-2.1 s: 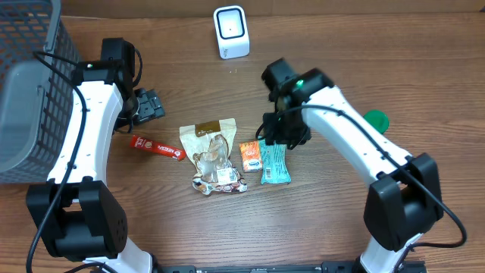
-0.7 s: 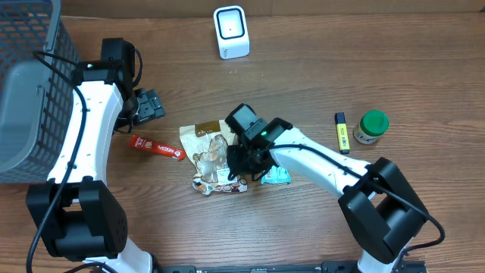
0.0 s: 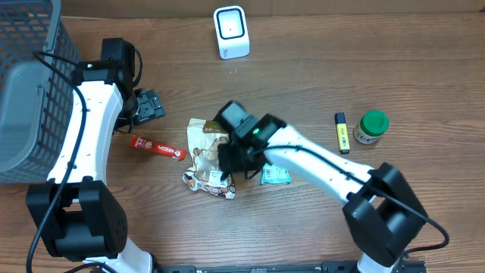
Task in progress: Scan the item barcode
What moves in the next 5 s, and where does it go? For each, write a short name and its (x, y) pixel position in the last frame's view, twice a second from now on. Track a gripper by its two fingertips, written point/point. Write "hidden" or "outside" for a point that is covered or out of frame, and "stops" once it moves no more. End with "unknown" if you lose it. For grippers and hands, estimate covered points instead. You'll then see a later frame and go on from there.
robot's right gripper: (222, 170)/(234, 168) (250, 157)/(265, 155) (250, 155)/(259, 154) (249, 153)/(258, 152) (251, 156)/(260, 154) (247, 158)/(256, 156) (245, 158)/(257, 156) (248, 157)/(259, 156) (250, 159)/(260, 159) (250, 159)/(257, 159) (250, 160)/(254, 160)

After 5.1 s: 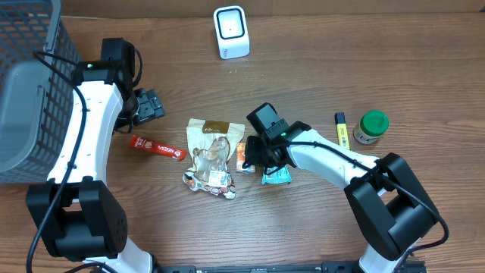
small orange packet: (246, 157) (244, 150) (246, 143) (249, 140) (249, 138) (249, 136) (252, 134) (258, 100) (261, 68) hidden hidden
robot's right gripper: (250, 160)/(254, 161) (249, 162)/(249, 162) (251, 144)/(251, 144) (255, 139)/(255, 139) (255, 140)/(255, 140) (254, 138)/(254, 138) (257, 135)/(258, 135) (264, 127)/(264, 127) (281, 15)/(281, 15) outside (245, 4)/(245, 4)

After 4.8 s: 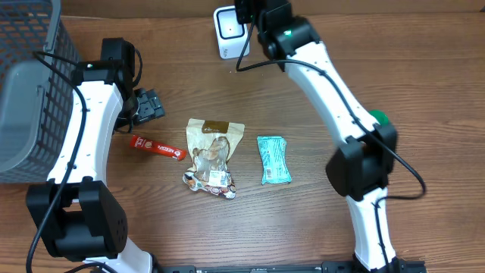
robot's right gripper: outside (244, 7)/(244, 7) (234, 20)/(234, 20) (238, 12)/(238, 12) (324, 65)/(324, 65) (332, 130)/(332, 130) (326, 139)/(335, 139) (317, 140)/(327, 140) (317, 149)/(326, 149) (326, 149)/(335, 148) (289, 145)/(303, 144)

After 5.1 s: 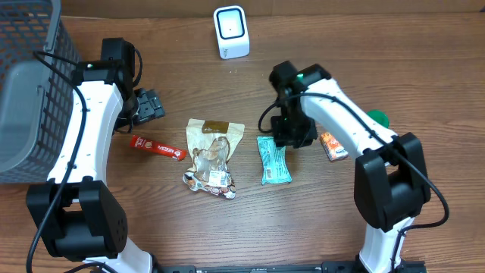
robot's left gripper: (116, 130)/(152, 115) (116, 130)/(152, 115) (116, 130)/(152, 115) (116, 130)/(152, 115) (116, 130)/(152, 115) (116, 130)/(152, 115) (116, 130)/(152, 115) (163, 113)/(171, 109) (235, 131)/(238, 131) (252, 150)/(253, 150) (253, 147)/(253, 147)
robot's right gripper: (280, 149)/(294, 148) (289, 163)/(301, 162) (284, 178)/(297, 178) (261, 181)/(273, 183) (271, 150)/(293, 152) (275, 150)/(298, 153) (263, 132)/(296, 138) (277, 124)/(308, 135) (284, 135)/(297, 138) (280, 146)/(280, 146) (278, 161)/(278, 161)

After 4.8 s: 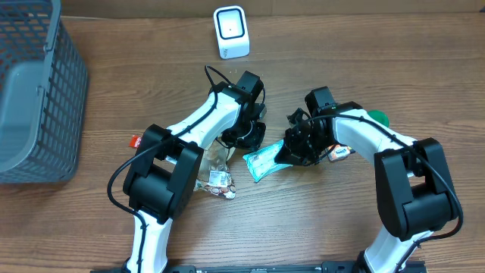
robot's left gripper: (253, 148)/(253, 148) (252, 141)/(252, 141) (254, 154)/(254, 154) (256, 156)/(256, 156) (256, 154)/(256, 154) (241, 133)/(241, 133) (248, 158)/(248, 158) (253, 172)/(254, 172) (239, 172)/(239, 172) (248, 156)/(248, 156) (250, 157)/(250, 157)
robot's right gripper: (276, 162)/(276, 162) (278, 161)/(278, 161) (279, 161)/(279, 161) (279, 162)/(279, 162) (281, 171)/(282, 171) (287, 180)/(289, 181) (280, 154)/(283, 154) stops

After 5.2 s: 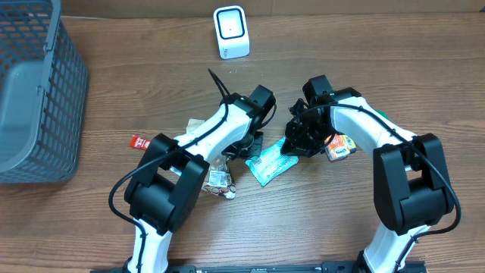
robot's left gripper: (240, 155)/(240, 155) (242, 141)/(242, 141) (251, 155)/(257, 155) (248, 169)/(254, 170) (251, 169)/(256, 169) (250, 168)/(255, 169) (250, 168)/(254, 168) (250, 168)/(254, 168) (252, 168)/(253, 168) (248, 166)/(252, 167) (239, 155)/(242, 155)
robot's right gripper: (283, 154)/(287, 155) (277, 151)/(288, 153) (289, 143)/(307, 146) (290, 149)/(308, 152) (283, 152)/(299, 155) (275, 156)/(286, 159) (285, 157)/(293, 161) (283, 161)/(289, 165) stops

